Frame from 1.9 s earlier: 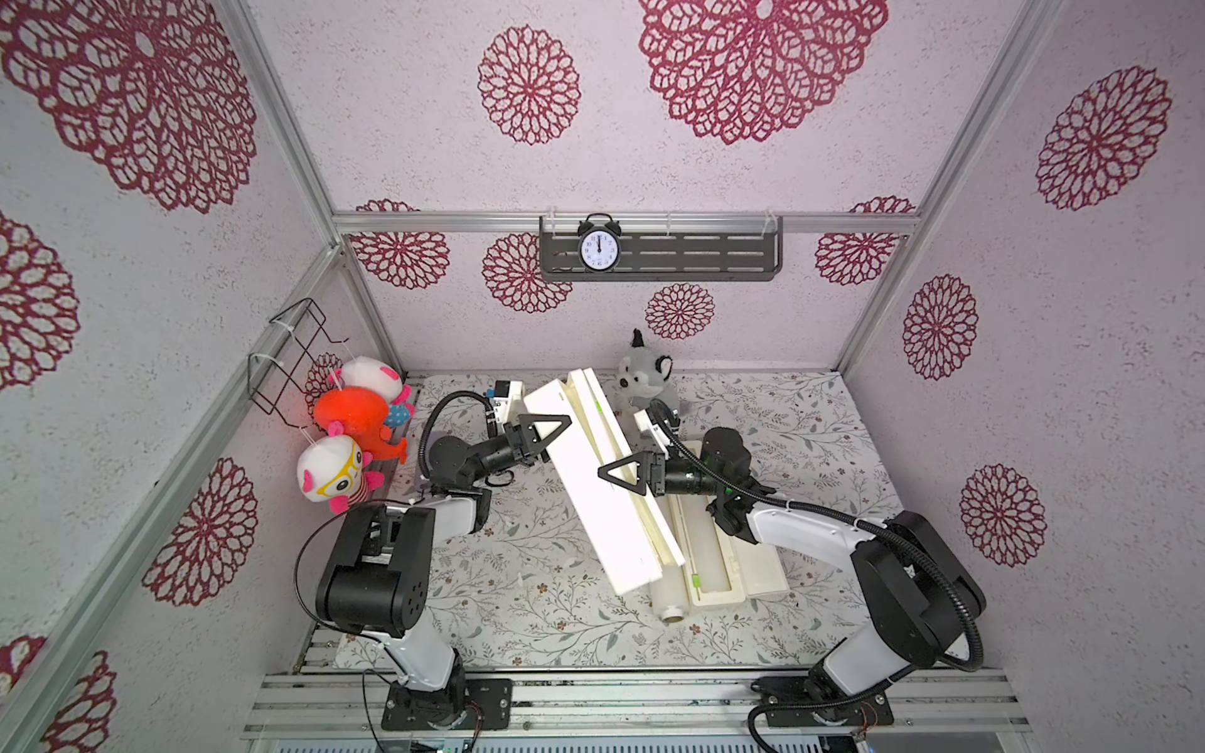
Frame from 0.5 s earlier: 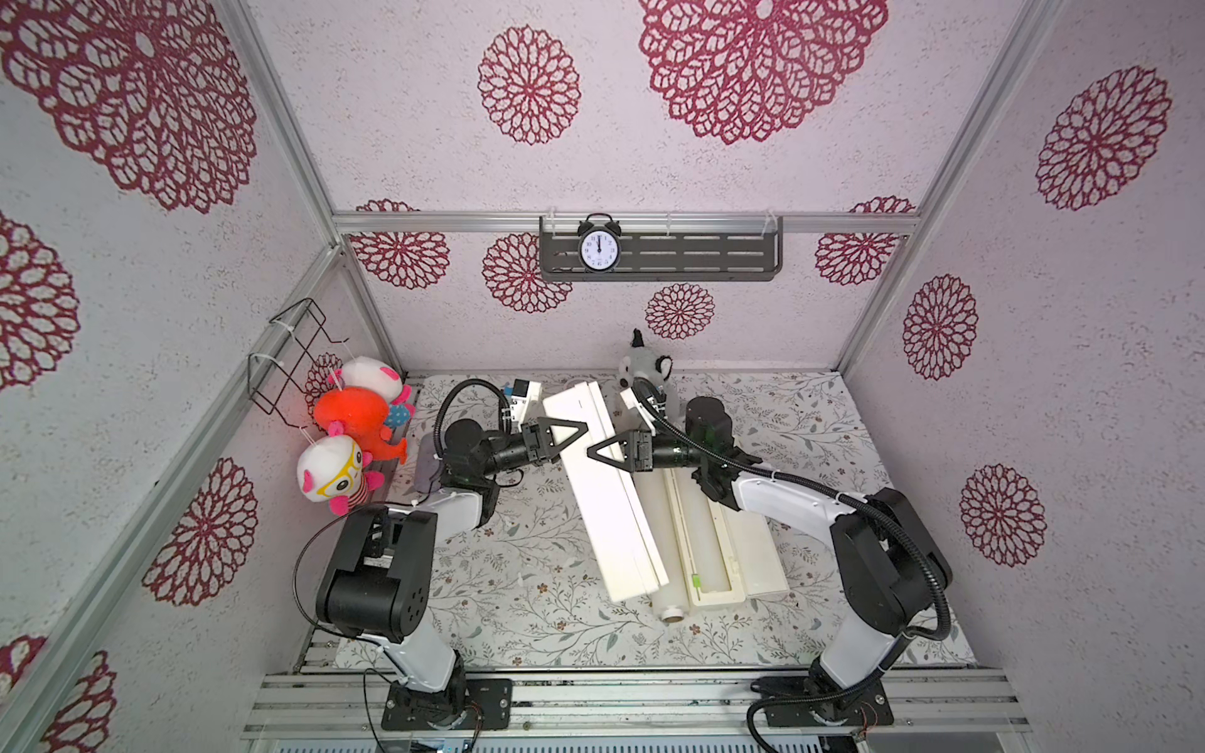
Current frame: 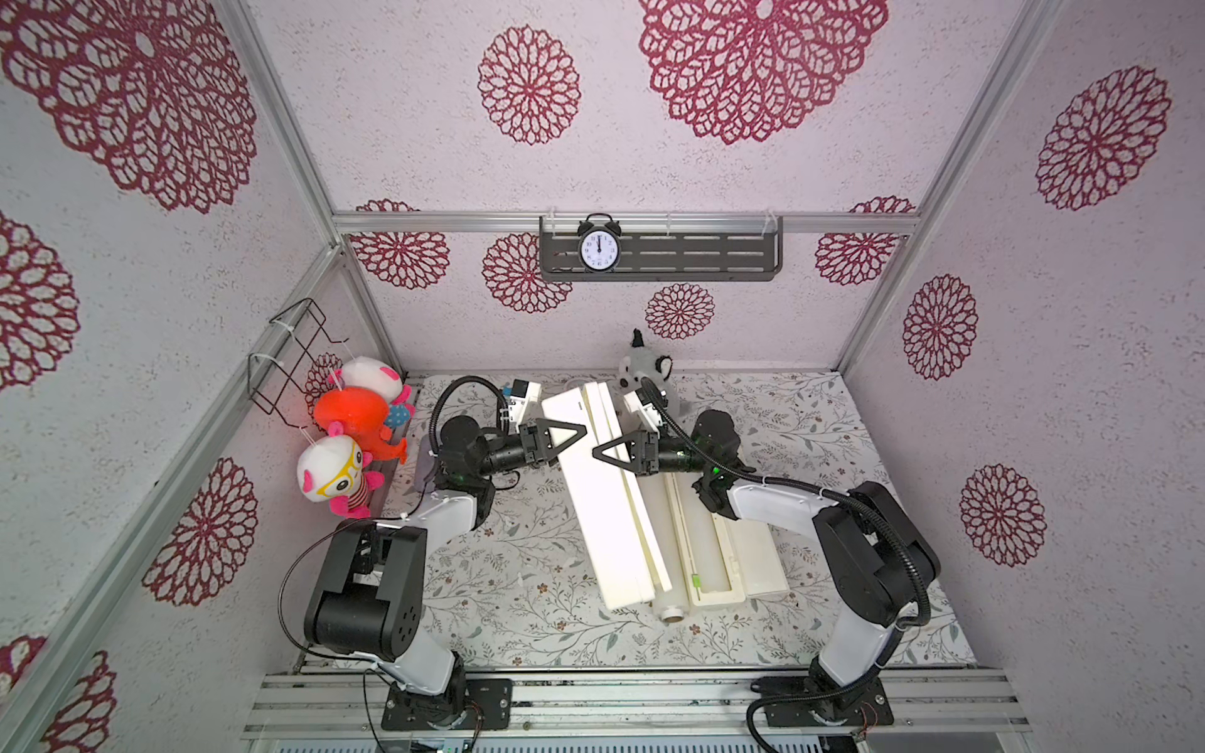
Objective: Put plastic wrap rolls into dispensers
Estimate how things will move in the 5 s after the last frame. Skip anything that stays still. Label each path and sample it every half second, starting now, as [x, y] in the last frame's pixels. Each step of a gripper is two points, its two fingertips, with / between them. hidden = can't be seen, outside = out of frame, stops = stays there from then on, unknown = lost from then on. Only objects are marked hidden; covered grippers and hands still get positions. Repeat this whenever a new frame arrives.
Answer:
cream dispenser base tray: [601, 497] [601, 498] [595, 498] [581, 493] [563, 474] [510, 469] [504, 471] [518, 482] [553, 492] [574, 494] [582, 491]
cream dispenser lid with yellow label: [627, 488] [629, 488] [634, 485] [643, 477] [648, 471] [621, 505] [611, 521] stops
robot's left gripper: [581, 437]/[583, 430] [580, 438]/[579, 431] [577, 444]/[579, 437] [553, 435]/[556, 425] [531, 432]/[540, 418] [465, 438]/[479, 416] [455, 445]/[468, 422] [459, 447]/[473, 425] [530, 447]/[547, 432] [562, 443]/[575, 432] [569, 439]/[579, 428]
robot's right gripper: [595, 450]/[593, 455] [598, 449]/[595, 456] [600, 451]/[603, 456] [619, 429]/[620, 435] [616, 432]/[632, 434] [597, 471]/[623, 473] [582, 491]/[624, 485] [593, 484]/[631, 478] [596, 458]/[617, 453] [571, 483]/[576, 482] [564, 482]/[564, 482]

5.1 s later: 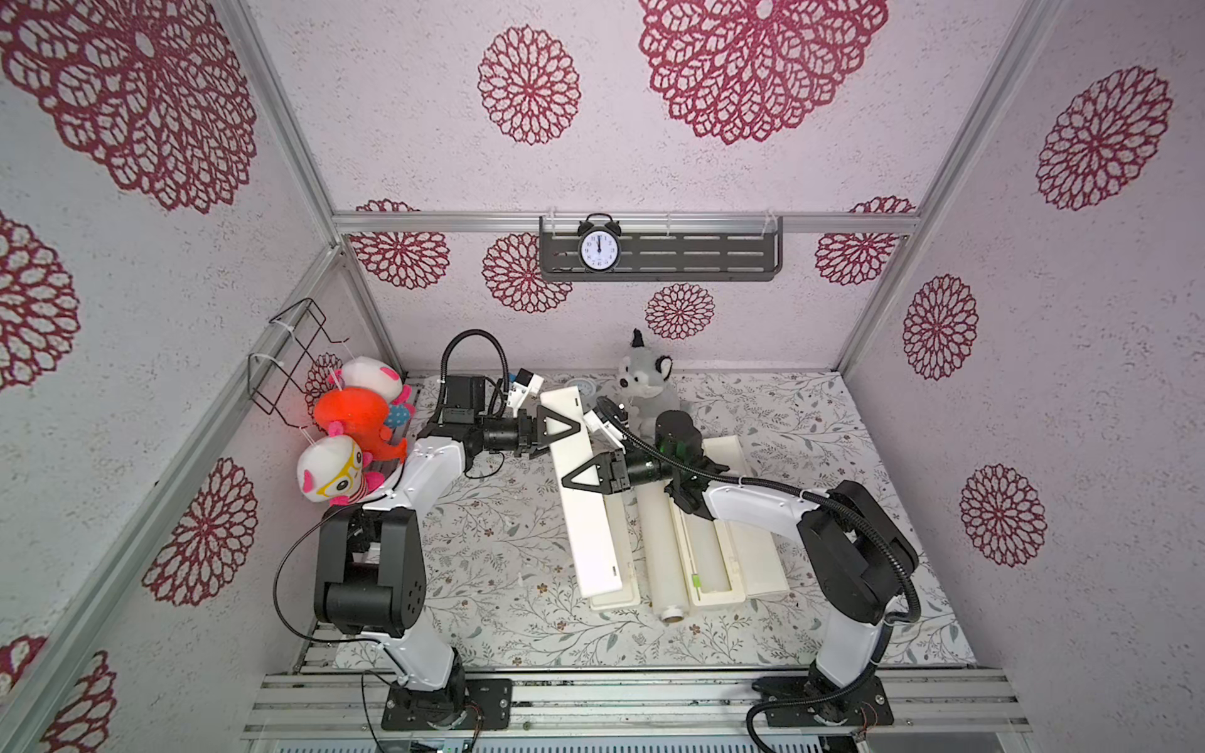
robot's left gripper: [568, 439]/[578, 427] [536, 411]/[541, 400] [487, 427]/[508, 406] [463, 469]/[490, 440] [468, 477]/[493, 448] [483, 485]/[511, 456] [509, 499]/[540, 475] stops
robot's right gripper: [564, 480]/[564, 481] [569, 477]/[569, 478] [562, 465]/[563, 466] [535, 477]/[537, 477] [527, 498]/[552, 501] [555, 478]/[584, 478] [609, 493]/[641, 493] [623, 496]/[656, 497] [642, 511]/[675, 512] [637, 520]/[670, 522] [641, 524]/[672, 524]

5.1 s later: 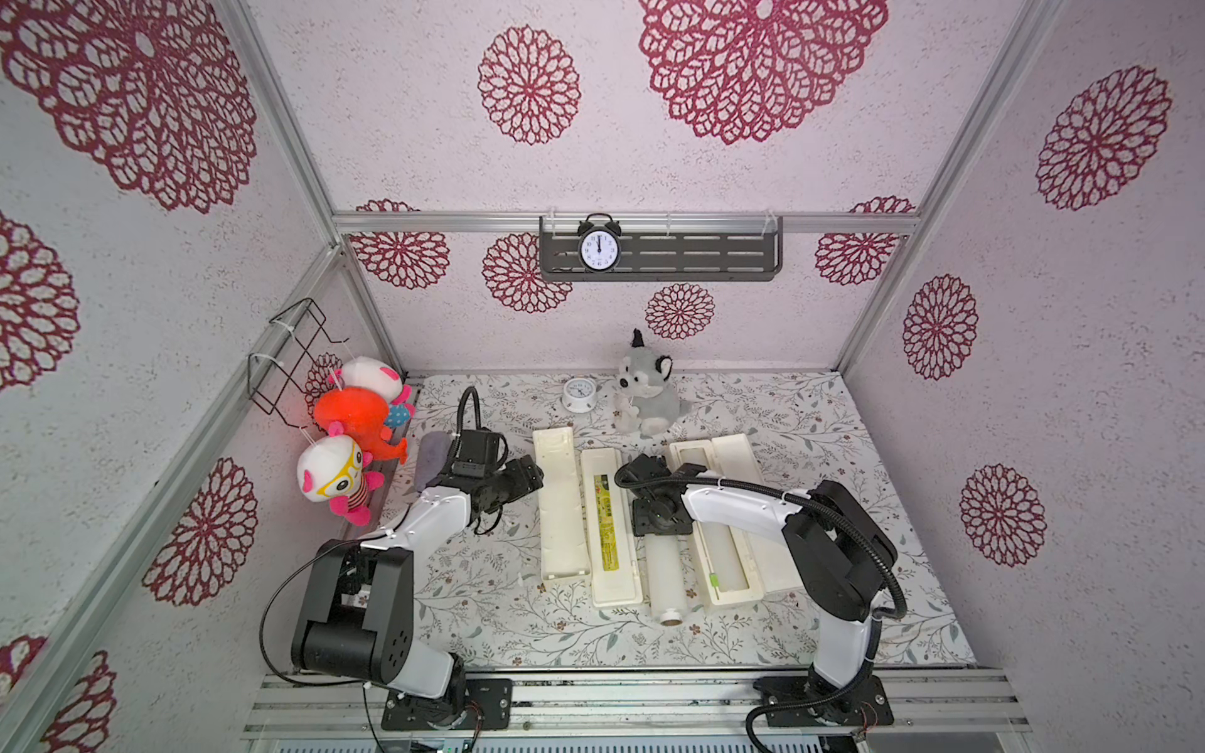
white plastic wrap roll: [661, 537] [639, 510] [588, 497] [567, 499] [568, 506] stops
robot's left gripper: [509, 490]/[541, 473] [489, 498]/[519, 477] [478, 498]/[508, 474] [476, 502]/[506, 478] [476, 506]/[506, 482] [473, 509]/[503, 485] [474, 510]/[503, 484] [480, 509]/[509, 483] [507, 511]/[535, 490] stops
robot's right gripper: [643, 523]/[674, 522] [619, 481]/[651, 480] [555, 454]/[585, 454] [542, 469]/[571, 469] [541, 483]/[571, 482] [541, 493]/[571, 490] [540, 493]/[576, 488] [554, 465]/[591, 460] [603, 492]/[641, 486] [591, 505]/[633, 497] [597, 502]/[640, 494]

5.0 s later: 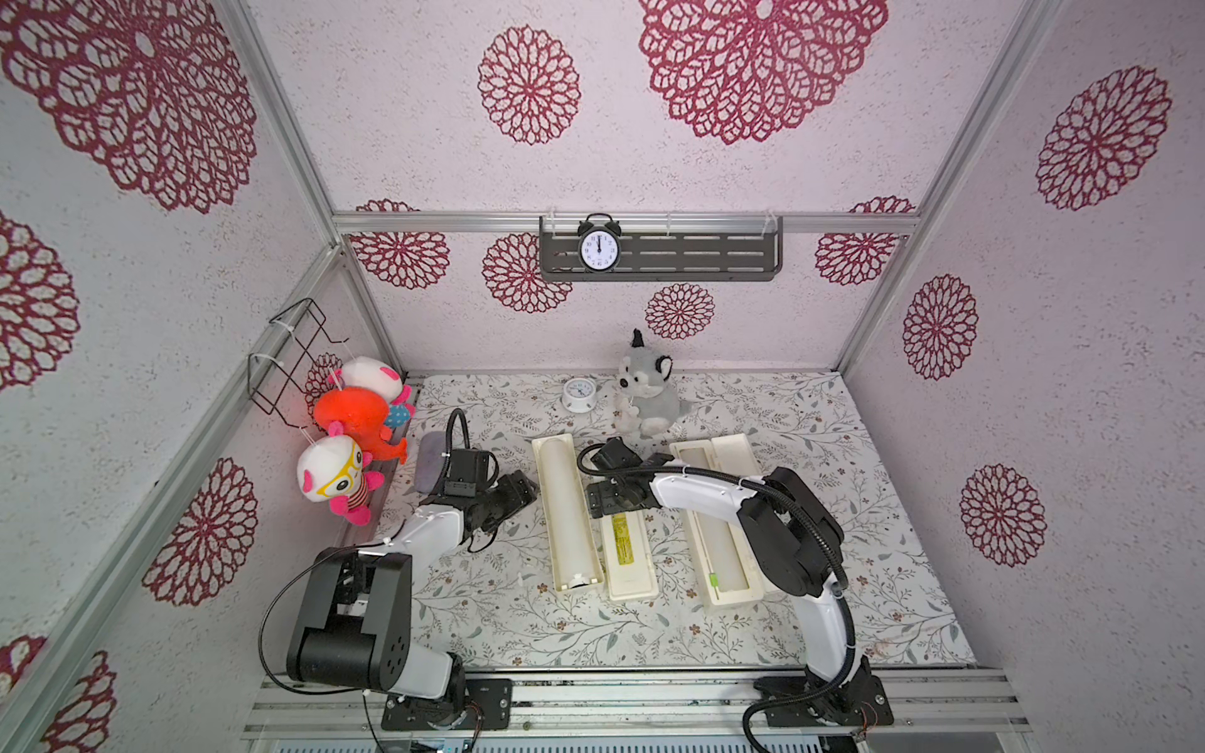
cream dispenser lid with yellow label: [623, 521] [624, 521] [627, 521] [617, 503] [586, 513] [574, 513] stops
robot's left gripper: [511, 509]/[538, 488] [511, 509]/[538, 489] [507, 503]/[534, 482] [493, 494]/[520, 471] [483, 479]/[508, 456] [508, 475]/[526, 452] [528, 477]/[543, 455] stops
robot's right gripper: [597, 502]/[640, 494] [593, 502]/[633, 491] [600, 504]/[637, 493] [583, 475]/[622, 467] [551, 485]/[592, 480] [545, 487]/[586, 483] [545, 486]/[586, 482] [539, 487]/[584, 482] [541, 489]/[584, 485] [546, 484]/[589, 481] [572, 521]/[603, 519]

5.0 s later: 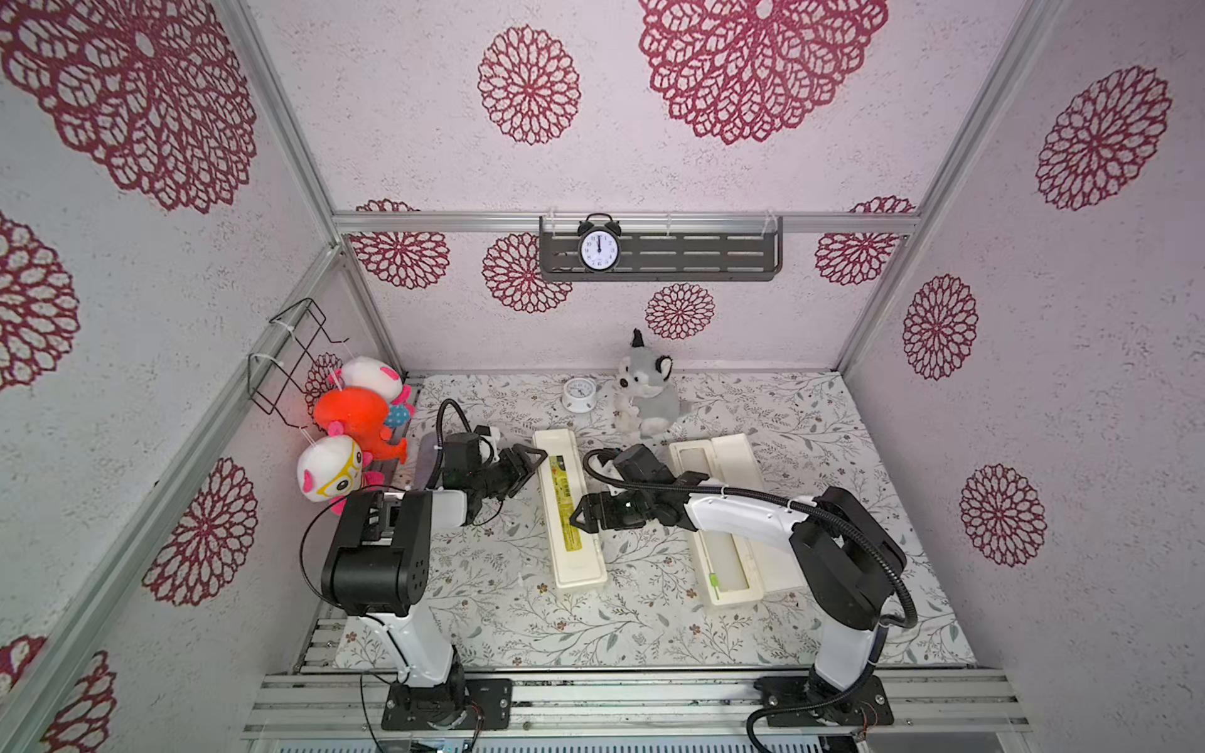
robot's left gripper: [531, 472]/[544, 455] [537, 505]/[556, 484] [547, 535]/[565, 513] [551, 536]/[566, 515] [554, 535]/[568, 512] [555, 539]/[571, 514] [554, 548]/[569, 524] [555, 547]/[569, 528] [561, 545]/[573, 529] [557, 546]/[571, 527] [553, 539]/[570, 517]
robot's right gripper: [572, 521]/[603, 519] [564, 523]/[592, 522] [561, 526]/[590, 526] [561, 528]/[590, 528] [562, 525]/[591, 526] [561, 529]/[590, 531] [563, 534]/[591, 536] [564, 535]/[592, 538] [571, 533]/[598, 536] [575, 531]/[603, 532] [588, 492]/[617, 493]

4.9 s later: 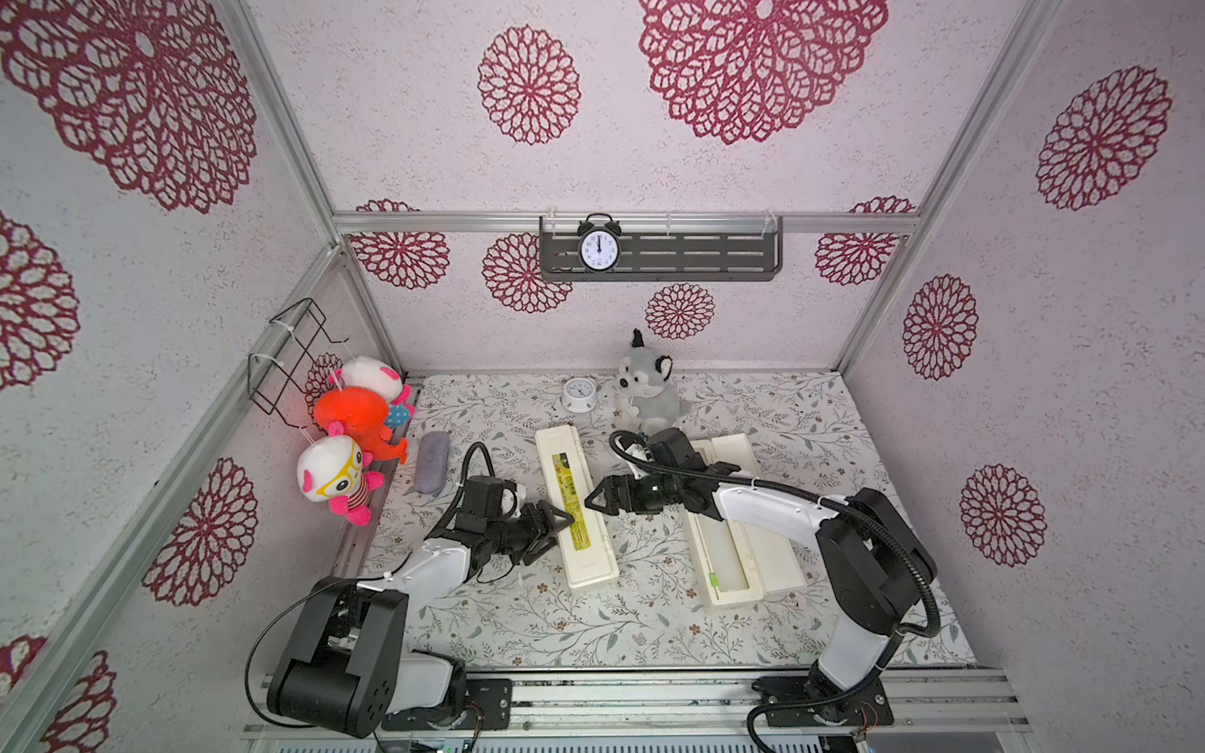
robot's left gripper: [554, 541]/[571, 520] [544, 513]/[559, 491] [540, 485]/[552, 465] [546, 486]/[557, 469] [559, 513]/[570, 495] [532, 493]/[549, 468] [534, 473]/[552, 449] [551, 455]/[561, 434] [554, 455]/[562, 437] [558, 457]/[566, 443] [556, 477]/[567, 459]
robot's right gripper: [587, 502]/[617, 503] [578, 471]/[603, 475] [570, 461]/[590, 469] [572, 476]/[586, 482] [584, 501]/[598, 507] [581, 466]/[599, 472] [577, 453]/[597, 461] [574, 446]/[590, 456] [576, 441]/[588, 450] [578, 447]/[596, 456] [584, 458]/[618, 456]

